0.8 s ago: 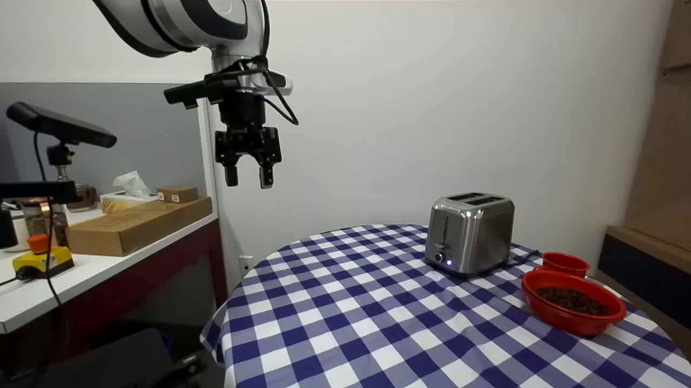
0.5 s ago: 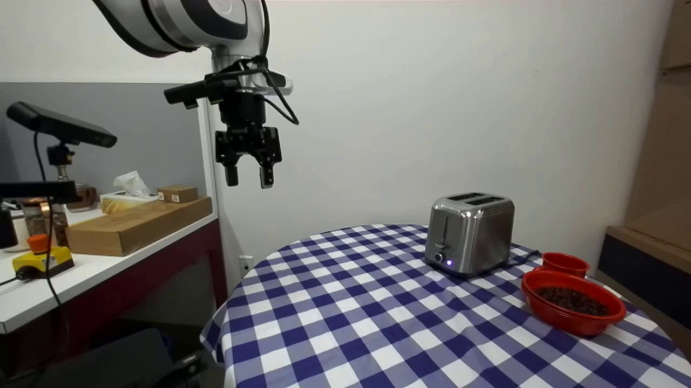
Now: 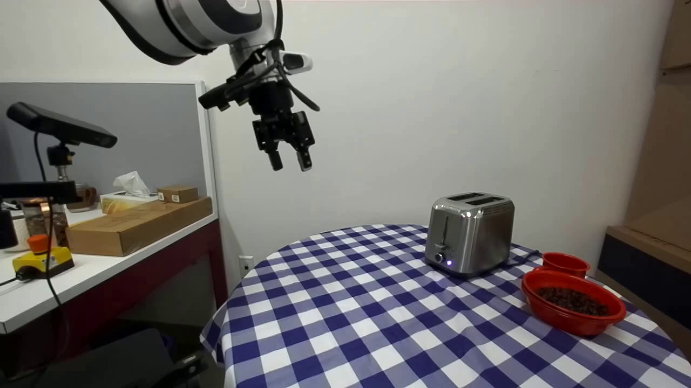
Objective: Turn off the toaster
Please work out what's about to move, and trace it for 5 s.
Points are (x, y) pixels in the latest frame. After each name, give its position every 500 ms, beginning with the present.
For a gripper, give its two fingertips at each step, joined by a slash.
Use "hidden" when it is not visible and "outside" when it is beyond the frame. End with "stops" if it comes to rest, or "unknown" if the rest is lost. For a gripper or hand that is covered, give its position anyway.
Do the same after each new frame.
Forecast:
gripper: (307, 169)/(281, 169) (405, 165)/(374, 170) (443, 202)/(412, 202) (441, 224)/(411, 220) (466, 232)/(433, 232) (475, 237)/(444, 236) (466, 253)/(438, 253) (470, 264)/(441, 263) (475, 267)/(446, 266) stops

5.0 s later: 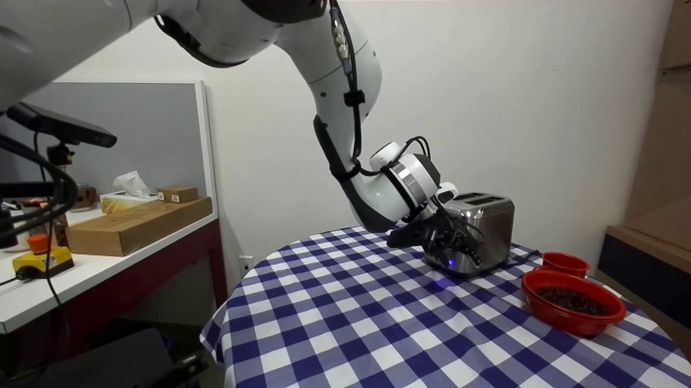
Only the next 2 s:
gripper: (477, 266)/(448, 265) (479, 265)/(451, 266) (472, 267)/(444, 267) (438, 247)/(412, 240) (408, 232)/(383, 223)

